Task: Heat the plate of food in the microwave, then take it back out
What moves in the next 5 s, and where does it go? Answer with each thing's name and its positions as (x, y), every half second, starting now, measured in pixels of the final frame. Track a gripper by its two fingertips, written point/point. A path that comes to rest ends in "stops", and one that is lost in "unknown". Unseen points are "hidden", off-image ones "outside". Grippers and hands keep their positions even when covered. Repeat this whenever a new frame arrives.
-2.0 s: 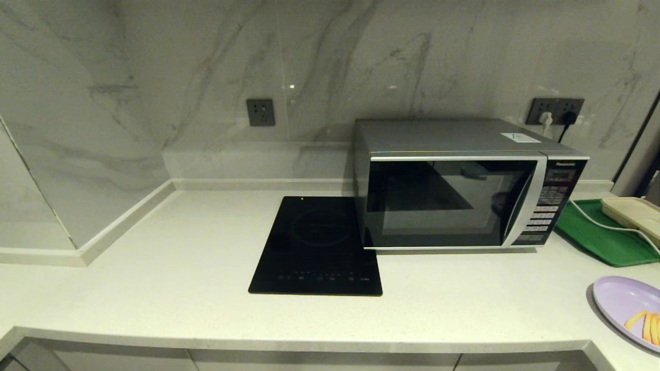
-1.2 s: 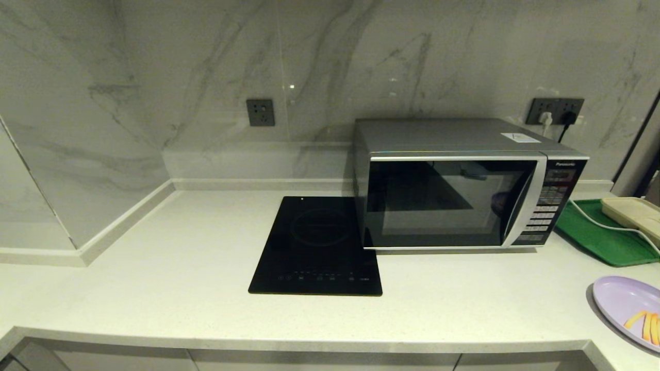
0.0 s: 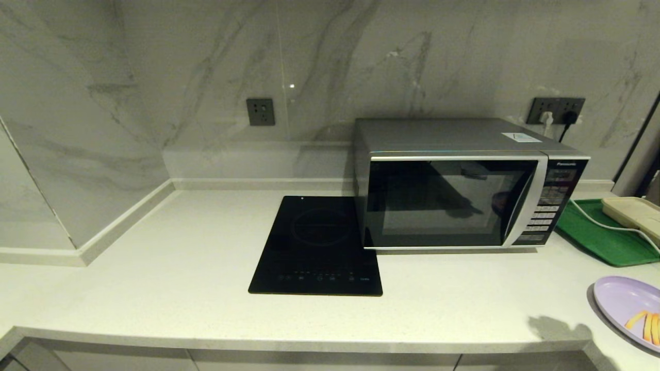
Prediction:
robot's right gripper: outside (594, 225)/(596, 225) (533, 225)/(534, 225) (519, 226)/(520, 226) (519, 222)/(520, 222) (511, 217)/(542, 223) (510, 215)/(553, 223) (507, 216)/(553, 224) (503, 217)/(549, 225) (504, 215)/(549, 224) (511, 208)/(556, 218)

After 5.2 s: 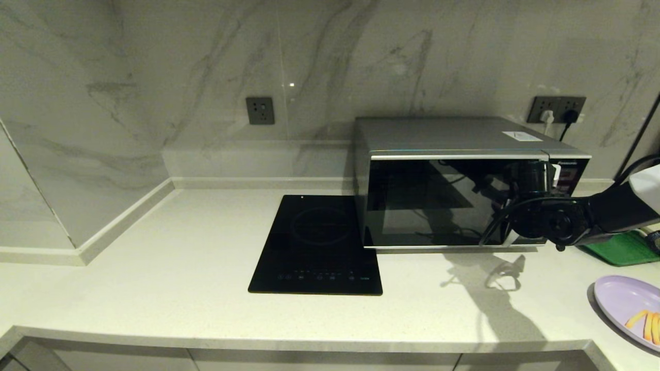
microwave door: (454, 202) (459, 204) (464, 206) (468, 208) (469, 209) (469, 210) (469, 210) (469, 210) (469, 210) (468, 210) (472, 215)
robot's right gripper: (515, 203)/(561, 214) (534, 202)/(582, 214) (541, 207)/(591, 221) (550, 215)/(604, 232) (491, 235)/(542, 243) (498, 205)/(530, 209) (559, 132)/(560, 132) (534, 148)/(535, 149) (536, 151)/(537, 152) (539, 158)/(539, 159) (540, 162)/(541, 163)

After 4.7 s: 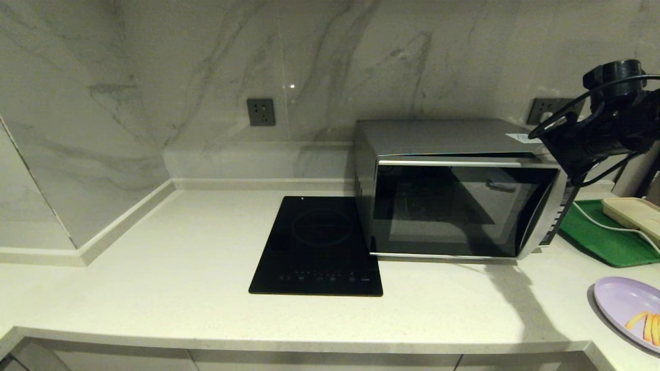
microwave door: (467, 209) (475, 220) (484, 230) (488, 244) (486, 255) (478, 263) (462, 272) (436, 277) (405, 278) (397, 278) (404, 278)
robot's right gripper: (537, 160)/(538, 161) (550, 161)/(551, 162) (624, 135)/(625, 136) (624, 201)/(625, 202) (611, 247)/(612, 248) (570, 248)/(571, 249) (541, 259)/(542, 259) (518, 284)/(519, 284) (508, 289)/(509, 288) (474, 292)/(475, 291) (453, 303)/(454, 302)

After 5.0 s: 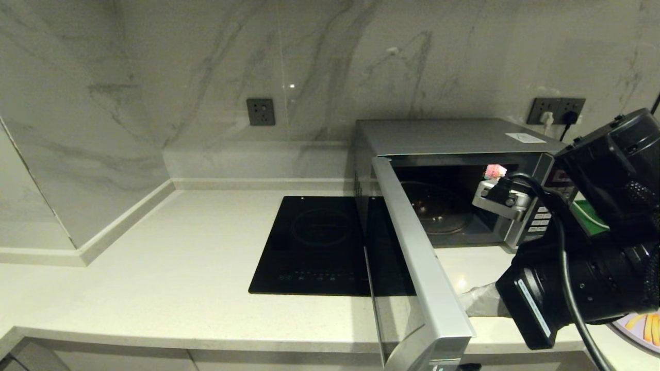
robot's right gripper: (453, 303)/(454, 302) (523, 263)/(525, 263) outside outside outside outside outside outside outside outside outside

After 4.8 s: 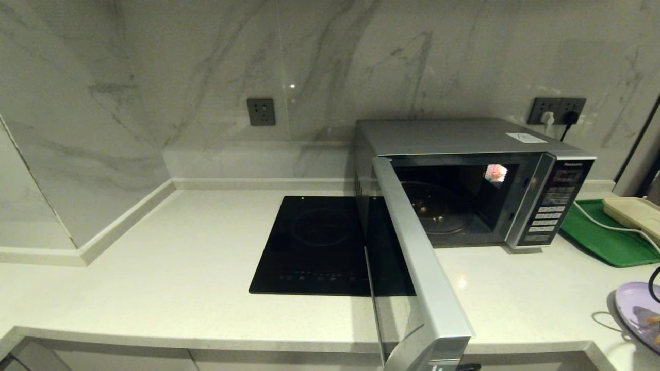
purple plate of fries: (658, 321) (641, 319) (625, 317) (600, 311) (561, 285) (515, 249) (483, 228) (459, 217) (436, 205) stops
robot's right gripper: outside outside outside (658, 340)/(659, 341) (619, 321)/(620, 322) (562, 268)/(563, 270) (517, 251)/(518, 252) (493, 243)/(494, 244) (468, 225)/(469, 226) (458, 223)/(458, 224) (462, 224)/(462, 225)

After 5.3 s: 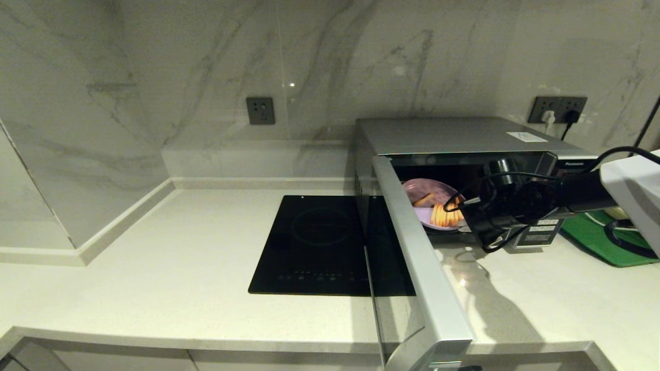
robot's right gripper: (462, 224)/(462, 225) (461, 224)/(462, 225) (461, 224)/(462, 225) (457, 217)/(464, 228) (456, 209)/(469, 233) (467, 204)/(483, 233) (485, 208)/(506, 243) (533, 239)/(552, 262) (603, 256)/(605, 257) (500, 230)/(502, 230) (434, 260)/(436, 259)

